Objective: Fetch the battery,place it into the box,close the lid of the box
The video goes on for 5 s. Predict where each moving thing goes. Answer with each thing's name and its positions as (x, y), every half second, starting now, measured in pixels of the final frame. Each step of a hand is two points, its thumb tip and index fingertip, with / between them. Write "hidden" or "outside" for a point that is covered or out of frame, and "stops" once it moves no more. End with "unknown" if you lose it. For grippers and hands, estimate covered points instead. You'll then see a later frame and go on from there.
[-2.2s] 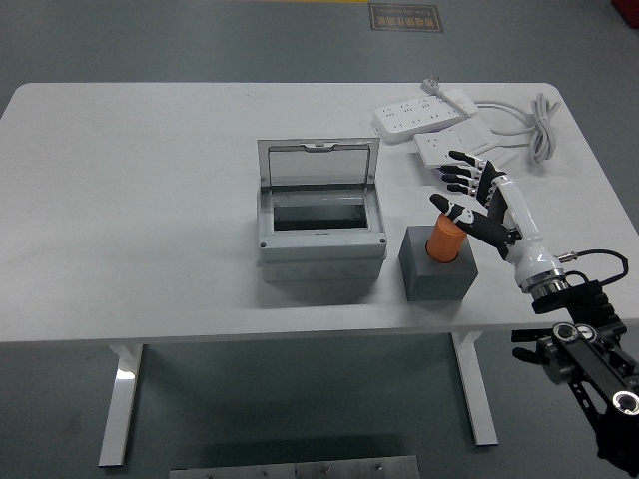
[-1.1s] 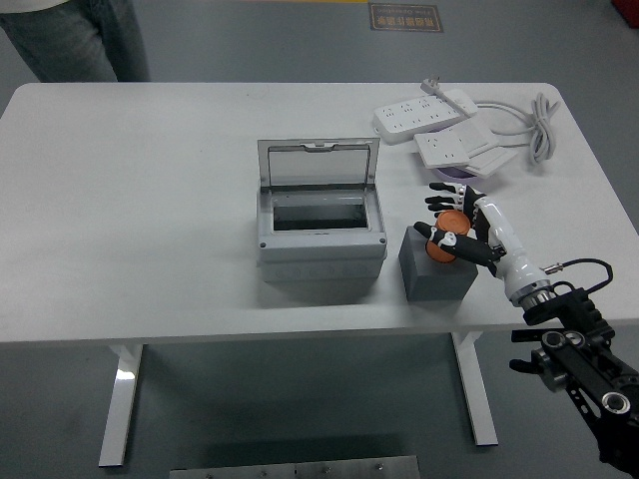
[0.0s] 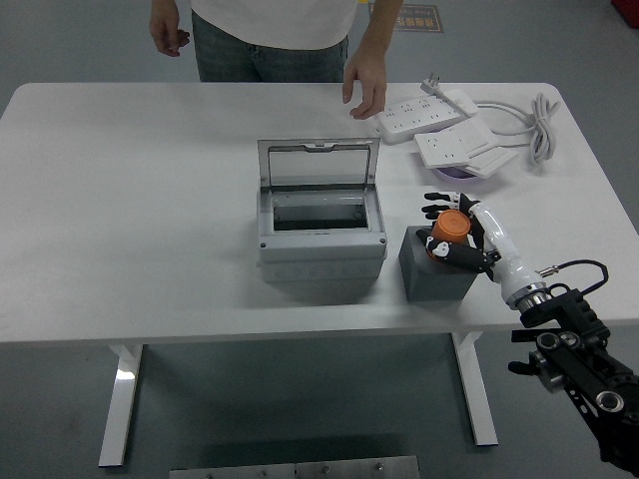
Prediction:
orange cylindrical battery: (447, 237) (448, 238) (453, 239) (453, 238) (452, 237) (452, 237) (452, 237) (452, 238) (455, 242) (460, 246) (461, 241)
gray holder block with round recess: (437, 262) (438, 264) (441, 267) (441, 267) (440, 267) (440, 267) (440, 267) (441, 269) (444, 275) (450, 281) (451, 281)
black and white robot hand: (417, 232)/(425, 196) (421, 231)/(428, 198) (427, 228)/(435, 197) (428, 227)/(433, 198) (429, 222)/(432, 199) (432, 217)/(430, 205) (432, 214)/(430, 204) (432, 216)/(429, 205) (435, 215)/(431, 203) (438, 213)/(433, 206) (438, 207)/(434, 201)
human hand on the left: (177, 51)/(171, 56) (191, 72)/(185, 80) (185, 72)/(173, 78) (194, 80)/(166, 86) (199, 81)/(174, 92) (200, 80)/(175, 92) (199, 81)/(174, 93) (195, 90)/(166, 96) (193, 94)/(159, 100) stops
human hand on the right: (345, 101)/(353, 114) (371, 117)/(390, 130) (376, 104)/(397, 122) (373, 103)/(398, 125) (374, 105)/(398, 125) (373, 104)/(398, 125) (374, 107)/(396, 125) (367, 114)/(380, 124) (345, 102)/(354, 114) (337, 84)/(346, 107) (340, 85)/(349, 107)

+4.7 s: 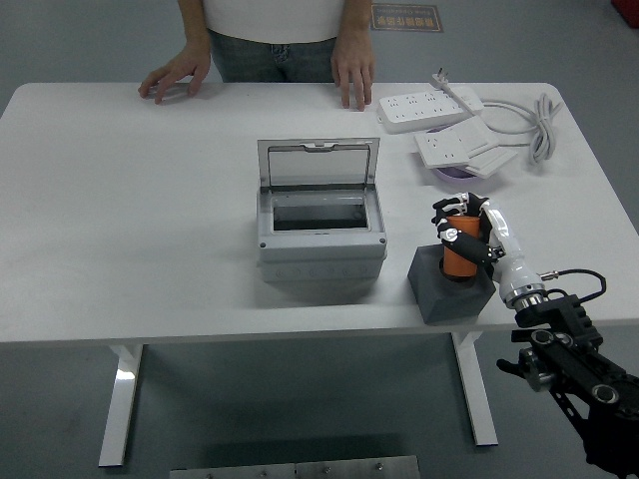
orange cylindrical battery: (461, 246) (460, 237) (460, 201) (460, 158) (424, 167) (383, 188) (351, 193) (326, 194) (320, 187) (319, 186) (322, 193)
black and white robot hand: (439, 213)/(434, 207) (437, 204)/(433, 197) (432, 172)/(427, 164) (421, 139)/(415, 130) (384, 159)/(378, 151) (348, 182)/(341, 176) (316, 187)/(310, 182) (289, 190)/(282, 184) (282, 181)/(276, 174) (281, 179)/(275, 173) (285, 186)/(279, 180)
human hand on the left: (191, 95)/(158, 103) (191, 95)/(158, 103) (201, 102)/(166, 110) (267, 160)/(247, 187) (272, 180)/(258, 184) (272, 180)/(261, 176) (273, 180)/(263, 171) stops
human hand on the right: (337, 85)/(346, 107) (341, 86)/(350, 108) (344, 98)/(349, 111) (356, 163)/(377, 177) (354, 179)/(376, 180) stops

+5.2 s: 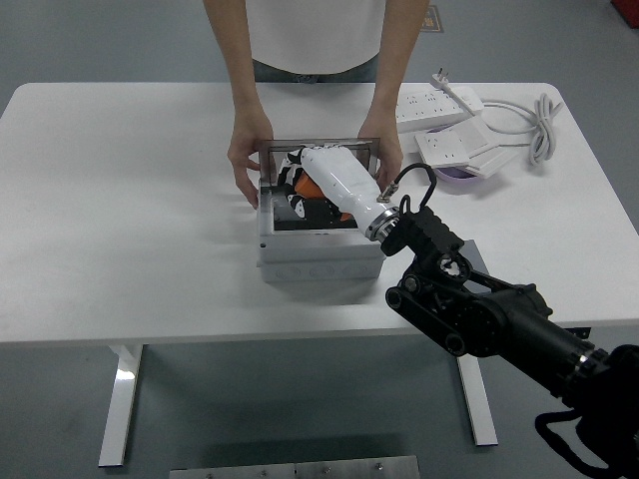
orange cylindrical battery: (324, 196) (327, 204) (328, 208) (329, 209) (317, 214) (303, 218) (298, 218) (298, 218) (298, 218) (300, 219) (303, 223)
black and white robot hand: (288, 190)/(281, 184) (290, 199)/(284, 193) (291, 203)/(285, 198) (292, 204)/(286, 199) (290, 202)/(283, 191) (291, 190)/(286, 173) (300, 176)/(296, 158) (313, 166)/(310, 149) (320, 156)/(319, 138) (323, 158)/(323, 143) (324, 166)/(330, 155)

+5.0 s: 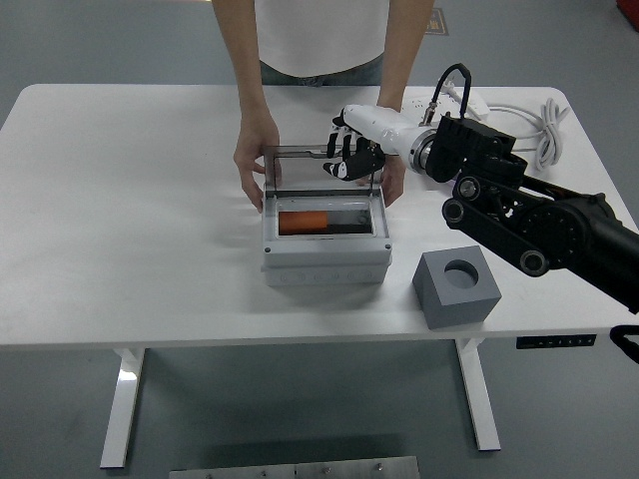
black and white robot hand: (324, 166)/(330, 155) (326, 170)/(334, 159) (329, 171)/(338, 159) (332, 168)/(343, 157) (344, 164)/(355, 154) (364, 157)/(376, 146) (365, 137)/(378, 128) (342, 112)/(356, 105) (332, 122)/(343, 111) (325, 126)/(338, 118) (324, 135)/(339, 130)

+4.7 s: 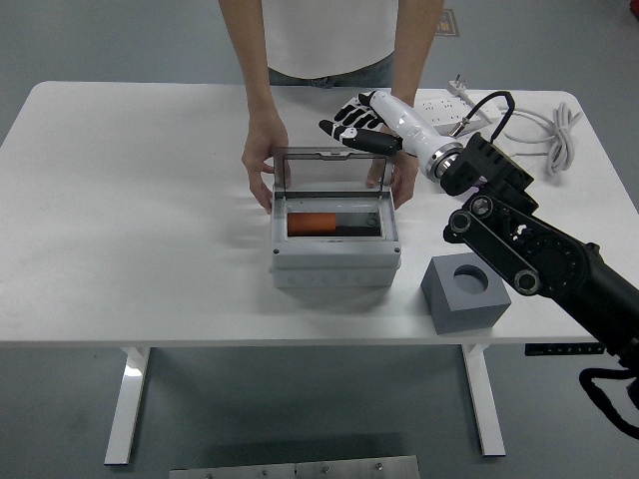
transparent box lid: (333, 172) (333, 172) (333, 173) (332, 175) (332, 177) (332, 179) (333, 183) (333, 184) stops
black and white robot hand: (321, 124)/(336, 119) (326, 143)/(341, 138) (333, 150)/(348, 145) (339, 156)/(353, 151) (343, 160)/(357, 155) (347, 163)/(360, 158) (350, 168)/(363, 162) (359, 168)/(373, 162) (367, 164)/(380, 160) (364, 167)/(376, 163) (362, 175)/(376, 171)

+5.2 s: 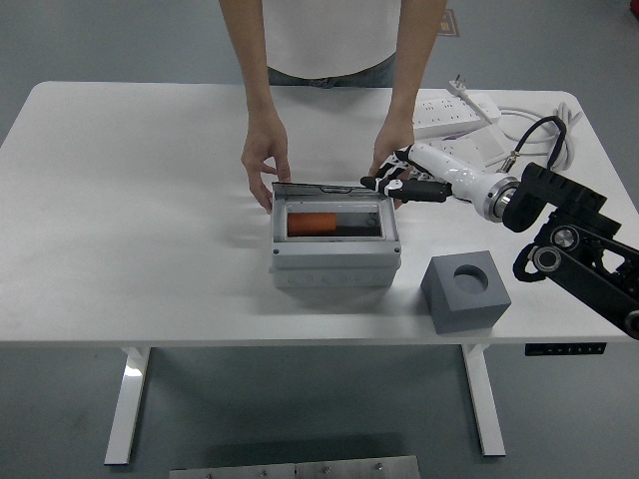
transparent box lid: (332, 191) (332, 193) (334, 204) (341, 232) stops
black and white robot hand: (361, 181)/(376, 176) (360, 181)/(375, 177) (359, 186)/(374, 182) (361, 186)/(377, 182) (375, 162)/(390, 160) (423, 102)/(420, 106) (484, 75)/(468, 69) (523, 71)/(513, 50) (568, 43)/(528, 39) (579, 22)/(536, 19) (562, 26)/(536, 15)
human hand on the left: (286, 185)/(277, 173) (286, 185)/(277, 173) (286, 186)/(277, 173) (274, 162)/(266, 157) (201, 60)/(203, 87) (125, 42)/(134, 60) outside outside outside outside outside
human hand on the right: (369, 184)/(389, 185) (369, 183)/(389, 185) (369, 183)/(389, 185) (368, 178)/(385, 181) (363, 161)/(368, 166) outside outside outside outside outside outside

